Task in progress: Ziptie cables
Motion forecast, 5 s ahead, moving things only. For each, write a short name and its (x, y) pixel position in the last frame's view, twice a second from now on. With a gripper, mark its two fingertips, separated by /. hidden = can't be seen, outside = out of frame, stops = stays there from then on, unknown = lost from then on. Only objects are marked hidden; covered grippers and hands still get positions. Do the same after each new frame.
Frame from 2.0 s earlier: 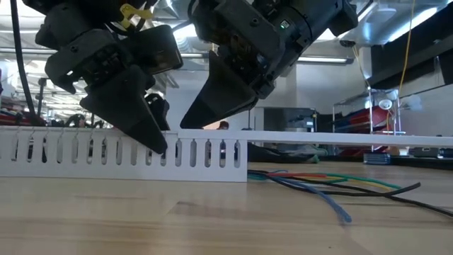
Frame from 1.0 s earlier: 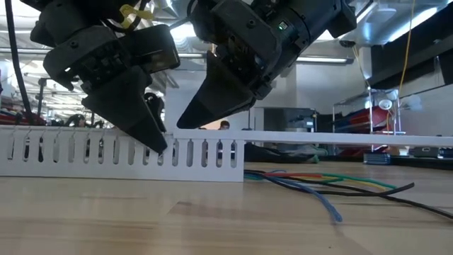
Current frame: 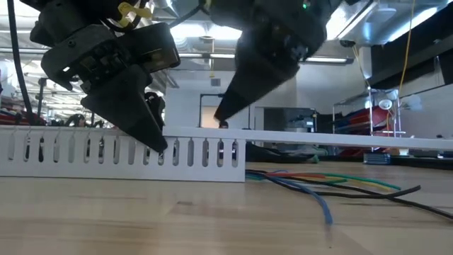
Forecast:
long white duct cover: (308, 137) (304, 137) (302, 137) (301, 137) (300, 137) (295, 135) stops
bundle of colored wires: (337, 186) (333, 186) (327, 185) (324, 184) (326, 185) (331, 187) (333, 187) (333, 187) (331, 187) (336, 187) (332, 185)
robot's left gripper: (172, 155)/(164, 152) (170, 156)/(161, 153) (159, 150)/(146, 144) (141, 129)/(122, 126) (153, 153)/(135, 157) (151, 158)/(137, 159) (156, 156)/(139, 157) (156, 157)/(142, 158) (156, 157)/(142, 158) (160, 153)/(147, 153) (163, 152)/(148, 149)
robot's right gripper: (218, 122)/(219, 122) (171, 142)/(171, 142) (173, 145)/(173, 145) (173, 146)/(173, 146) (174, 147)/(174, 146) (170, 144)/(170, 144) (136, 137)/(136, 137) (170, 97)/(170, 97) (143, 143)/(143, 143) (127, 124)/(127, 124) (172, 109)/(172, 109)

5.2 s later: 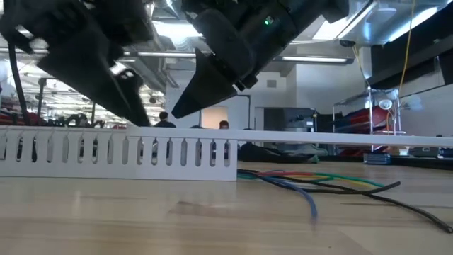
long white duct cover: (290, 137) (290, 137) (292, 136) (290, 136) (282, 134) (285, 133) (283, 135) (283, 135) (284, 135) (280, 135) (276, 135)
bundle of colored wires: (327, 184) (327, 184) (336, 186) (334, 186) (331, 186) (335, 185) (335, 186) (334, 186) (339, 187) (342, 188) (344, 189)
robot's left gripper: (148, 127)/(128, 117) (129, 138)/(106, 130) (136, 145)/(118, 142) (135, 146)/(117, 143) (136, 148)/(118, 145) (139, 141)/(120, 137) (135, 131)/(110, 120) (110, 131)/(76, 123) (122, 147)/(91, 147) (127, 147)/(104, 146) (126, 147)/(105, 146)
robot's right gripper: (177, 116)/(177, 116) (170, 109)/(170, 109) (174, 125)/(175, 125) (174, 136)/(174, 136) (107, 152)/(107, 152) (127, 95)/(127, 95) (182, 122)/(183, 122) (174, 114)/(174, 114) (174, 114)/(174, 114) (179, 111)/(179, 111) (159, 138)/(159, 138)

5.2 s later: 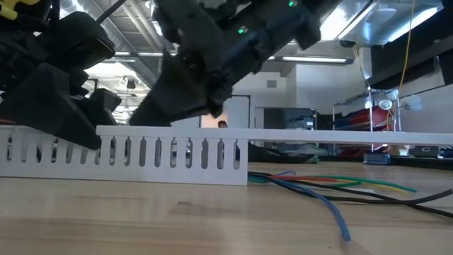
white slotted cable duct: (124, 155) (129, 154) (130, 154) (129, 154) (126, 154) (124, 155) (125, 155) (127, 155) (126, 155) (128, 155) (136, 155)
long white duct cover: (275, 135) (281, 135) (282, 135) (281, 135) (274, 135) (269, 134) (270, 133) (273, 134) (272, 134) (264, 133) (275, 135)
bundle of colored wires: (345, 190) (349, 187) (351, 187) (351, 187) (346, 188) (345, 190) (347, 191) (349, 191) (348, 191) (352, 191) (361, 187)
robot's left gripper: (126, 147)/(105, 146) (135, 147)/(110, 143) (119, 103)/(89, 83) (113, 137)/(83, 134) (118, 150)/(96, 150) (117, 151)/(92, 151) (124, 137)/(92, 131) (92, 139)/(55, 137) (97, 140)/(73, 139) (100, 146)/(75, 146) (136, 132)/(116, 124)
robot's right gripper: (138, 149)/(138, 149) (121, 139)/(121, 139) (183, 106)/(184, 106) (186, 132)/(186, 132) (179, 136)/(179, 136) (120, 139)/(121, 140) (156, 102)/(157, 102) (180, 125)/(180, 125) (175, 133)/(175, 133) (128, 138)/(128, 138) (183, 113)/(183, 113)

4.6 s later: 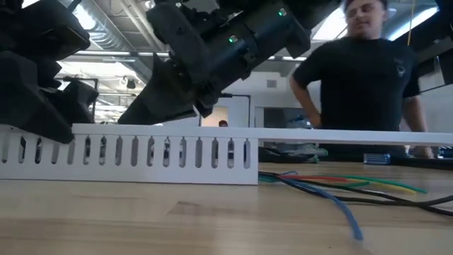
white slotted cable duct: (129, 155) (138, 154) (138, 154) (138, 154) (138, 154) (140, 154) (140, 154) (145, 154) (150, 154) stops
long white duct cover: (263, 133) (278, 135) (278, 135) (278, 135) (278, 135) (280, 136) (281, 136) (285, 136) (291, 137) stops
bundle of colored wires: (352, 191) (363, 186) (363, 186) (363, 186) (363, 186) (365, 186) (365, 186) (371, 184) (379, 183) stops
robot's left gripper: (100, 146)/(75, 145) (146, 126)/(130, 117) (143, 92)/(124, 77) (125, 116)/(105, 110) (115, 143)/(92, 142) (113, 141)/(96, 140) (115, 140)/(94, 140) (123, 122)/(98, 112) (94, 119)/(64, 116) (110, 111)/(85, 103) (116, 109)/(94, 100)
robot's right gripper: (127, 136)/(127, 136) (204, 111)/(204, 111) (225, 81)/(225, 82) (220, 82)/(220, 82) (219, 87)/(219, 88) (193, 131)/(193, 131) (134, 145)/(135, 145) (167, 116)/(167, 116) (203, 123)/(203, 124) (195, 115)/(195, 115) (201, 122)/(201, 122)

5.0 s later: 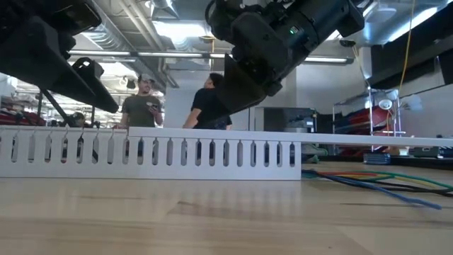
bundle of colored wires: (379, 183) (379, 183) (379, 183) (379, 183) (379, 183) (379, 183) (382, 183) (386, 183) stops
robot's left gripper: (117, 109)/(95, 100) (118, 109)/(98, 101) (117, 110)/(99, 99) (122, 110)/(107, 100) (121, 111)/(107, 100) (119, 87)/(98, 67) (116, 129)/(95, 125) (128, 141)/(109, 137) (137, 154)/(125, 153) (135, 155)/(123, 154) (135, 157)/(123, 156)
robot's right gripper: (201, 122)/(201, 122) (198, 119)/(199, 120) (199, 120)/(199, 120) (199, 120)/(199, 120) (199, 120)/(199, 120) (198, 119)/(198, 119) (198, 118)/(198, 118) (187, 121)/(187, 121) (198, 128)/(198, 128) (200, 138)/(200, 138) (166, 143)/(167, 143)

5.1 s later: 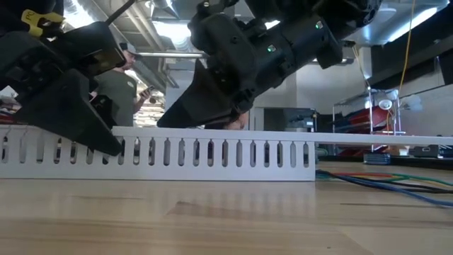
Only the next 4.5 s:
white slotted cable duct: (157, 154) (157, 138) (159, 151) (160, 156) stops
long white duct cover: (282, 136) (276, 128) (275, 132) stops
robot's left gripper: (134, 159)/(122, 158) (122, 134)/(102, 125) (128, 137)/(102, 124) (103, 125)/(72, 111) (100, 119)/(68, 105) (93, 112)/(58, 97) (84, 106)/(45, 89) (98, 106)/(70, 90) (92, 129)/(62, 122) (100, 132)/(70, 126)
robot's right gripper: (163, 145)/(163, 145) (172, 113)/(173, 113) (184, 103)/(187, 107) (192, 97)/(197, 105) (187, 91)/(193, 101) (184, 85)/(191, 97) (185, 68)/(189, 81) (179, 72)/(184, 84) (181, 91)/(186, 100) (185, 102)/(188, 109)

